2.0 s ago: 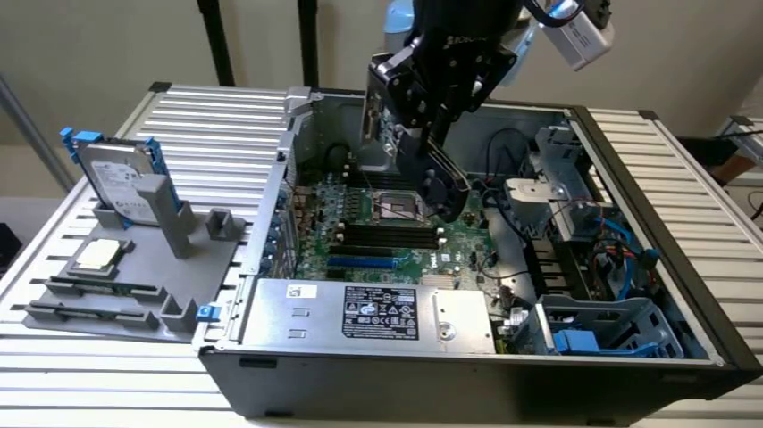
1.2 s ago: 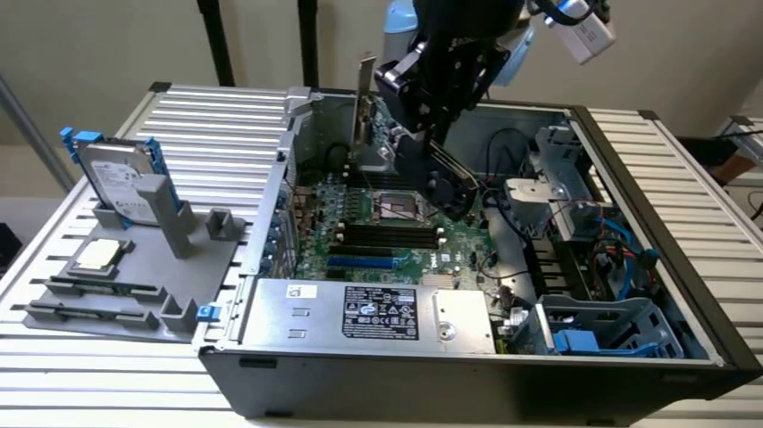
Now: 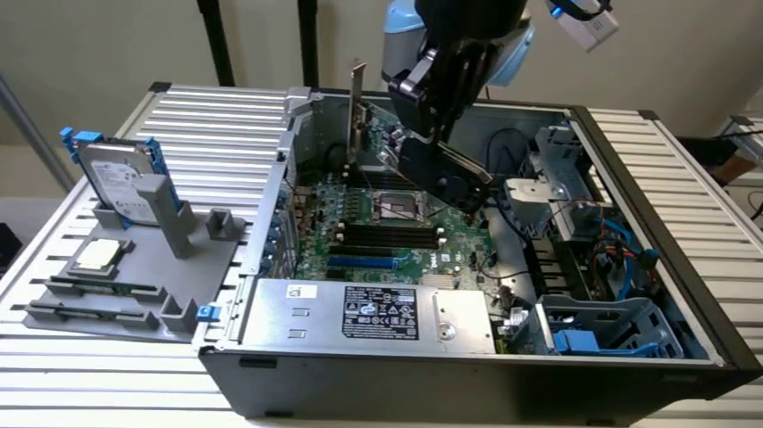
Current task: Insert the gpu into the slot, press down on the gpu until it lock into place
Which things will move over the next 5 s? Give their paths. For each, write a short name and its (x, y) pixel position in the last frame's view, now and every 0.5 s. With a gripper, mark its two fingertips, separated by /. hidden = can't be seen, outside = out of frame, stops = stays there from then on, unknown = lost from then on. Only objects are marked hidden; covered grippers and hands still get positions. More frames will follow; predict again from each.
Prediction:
graphics card: (417, 159) (417, 159) (417, 159) (416, 159) (415, 160) (414, 160) (413, 162) (412, 163) (409, 165) (407, 168) (404, 171)

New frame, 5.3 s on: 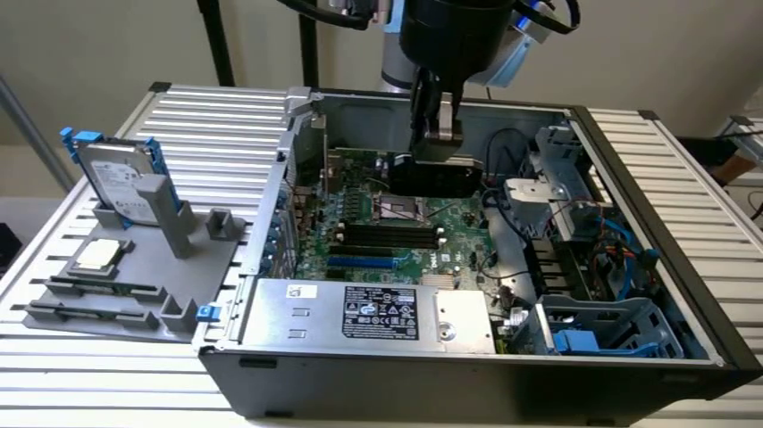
graphics card: (403, 172) (398, 179) (393, 185) (390, 191) (386, 197) (382, 203) (378, 208) (376, 213) (374, 218) (372, 223) (370, 226)
gripper: (416, 158)/(418, 169) (410, 164)/(411, 175) (407, 171)/(407, 182) (404, 177)/(405, 188) (400, 183)/(400, 194) (395, 189)/(395, 200) (392, 195)/(392, 206) (390, 200)/(390, 211) (387, 206)/(387, 216) (385, 211)/(385, 222) (384, 215)/(384, 225)

